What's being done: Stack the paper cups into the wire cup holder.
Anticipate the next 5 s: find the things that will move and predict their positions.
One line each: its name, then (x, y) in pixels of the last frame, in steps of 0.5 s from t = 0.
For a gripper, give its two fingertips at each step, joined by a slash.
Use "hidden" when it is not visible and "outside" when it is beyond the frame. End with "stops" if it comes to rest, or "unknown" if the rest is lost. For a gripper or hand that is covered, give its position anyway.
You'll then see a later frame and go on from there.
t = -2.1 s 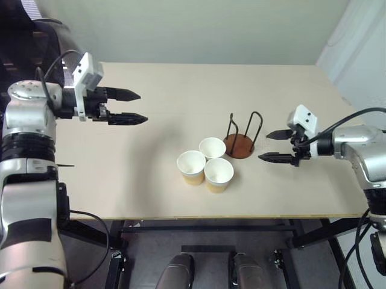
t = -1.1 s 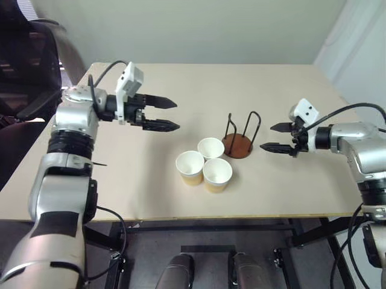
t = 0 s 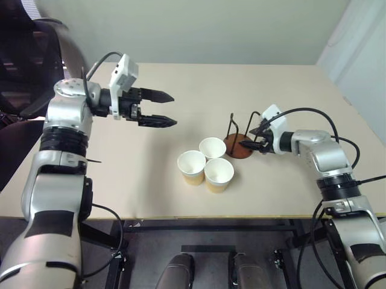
wire cup holder with wooden base: (242, 137) (236, 136) (226, 134) (221, 132) (215, 130) (214, 130) (217, 130) (224, 128) stops
left gripper: (175, 100)/(177, 122) (173, 99)/(176, 122) (171, 99)/(175, 122) (170, 99)/(174, 122) (170, 99)/(173, 122) (170, 99)/(173, 122) (170, 99)/(173, 122) (170, 99)/(174, 121) (169, 98)/(172, 120) (163, 96)/(167, 119) (162, 100)/(166, 123)
right gripper: (249, 132)/(238, 143) (240, 131)/(235, 136) (230, 129)/(227, 131) (225, 127)/(222, 130) (219, 126)/(217, 129) (219, 126)/(215, 131) (231, 119)/(222, 133) (249, 121)/(237, 133) (250, 123)/(238, 136) (254, 125)/(247, 142) (230, 122)/(228, 145)

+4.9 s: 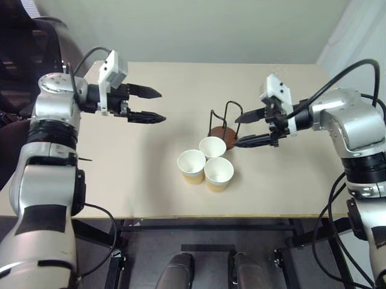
paper cup: (218, 175) (218, 175) (218, 175) (218, 175) (218, 175) (223, 173) (243, 171) (268, 111) (245, 75) (230, 97) (224, 115)
left gripper: (162, 96)/(166, 119) (163, 119)/(163, 142) (168, 117)/(167, 140) (171, 116)/(170, 139) (171, 116)/(170, 138) (170, 116)/(169, 138) (168, 115)/(168, 138) (152, 85)/(156, 108) (154, 88)/(159, 109) (158, 91)/(160, 113) (157, 90)/(159, 112)
right gripper: (235, 122)/(233, 144) (212, 123)/(209, 148) (220, 141)/(224, 168) (224, 155)/(234, 183) (221, 165)/(233, 193) (228, 174)/(232, 183) (249, 174)/(251, 179) (272, 116)/(274, 120) (249, 81)/(251, 85) (233, 103)/(236, 107) (229, 115)/(231, 119)

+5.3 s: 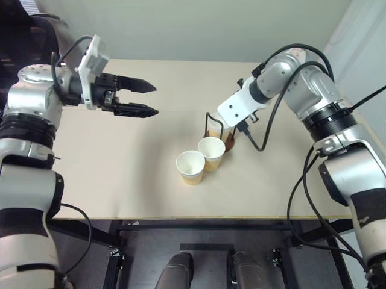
paper cup: (212, 154) (212, 154) (212, 154) (211, 153) (211, 152) (220, 155) (241, 122) (240, 93) (231, 95) (230, 102) (228, 107)
left gripper: (157, 89)/(159, 112) (156, 92)/(159, 114) (158, 113)/(156, 137) (157, 118)/(154, 143) (154, 119)/(151, 143) (149, 106)/(149, 131) (145, 90)/(148, 113) (152, 103)/(153, 124) (155, 114)/(155, 136) stops
right gripper: (226, 122)/(229, 126) (233, 108)/(244, 132) (227, 132)/(241, 154) (220, 144)/(234, 164) (214, 150)/(226, 169) (224, 159)/(229, 166) (245, 128)/(248, 132) (245, 99)/(247, 103) (236, 102)/(238, 106) (234, 109)/(237, 114) (232, 115)/(235, 119)

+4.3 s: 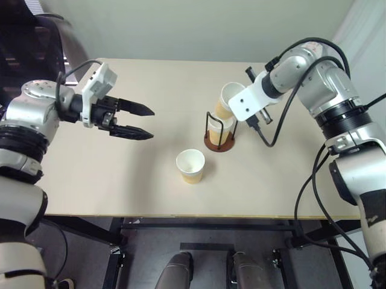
paper cup: (230, 101) (229, 105) (227, 110) (223, 119) (220, 124) stops
left gripper: (155, 114)/(154, 136) (155, 113)/(154, 135) (155, 113)/(154, 135) (157, 113)/(156, 135) (157, 120)/(154, 143) (157, 125)/(153, 149) (153, 125)/(148, 149) (151, 127)/(145, 152) (149, 125)/(144, 150) (147, 116)/(145, 140) (145, 121)/(142, 145)
right gripper: (235, 107)/(238, 111) (233, 113)/(236, 117) (231, 118)/(233, 122) (224, 116)/(233, 130) (223, 110)/(235, 136) (213, 123)/(225, 152) (191, 145)/(206, 172) (191, 151)/(207, 177) (191, 159)/(206, 180) (196, 169)/(199, 173) (199, 169)/(201, 173)

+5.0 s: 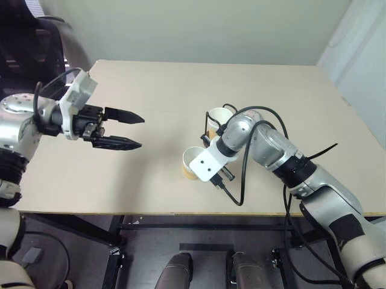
paper cup: (195, 163) (211, 145) (227, 126) (231, 116) (229, 106) (228, 96) (227, 99) (223, 102) (218, 109) (217, 116) (217, 116)
left gripper: (145, 121)/(142, 145) (141, 112)/(140, 136) (137, 102)/(139, 127) (138, 96)/(141, 121) (137, 93)/(141, 118) (136, 90)/(142, 115) (138, 89)/(143, 114) (141, 87)/(146, 113) (143, 86)/(147, 111) (139, 85)/(145, 110) (119, 82)/(128, 105)
right gripper: (199, 169)/(201, 173) (215, 150)/(218, 154) (232, 131)/(234, 136) (236, 121)/(239, 126) (234, 112)/(236, 116) (231, 102)/(234, 107) (231, 105)/(234, 109) (227, 108)/(229, 112) (217, 107)/(221, 116) (213, 89)/(218, 120) (244, 100)/(241, 132)

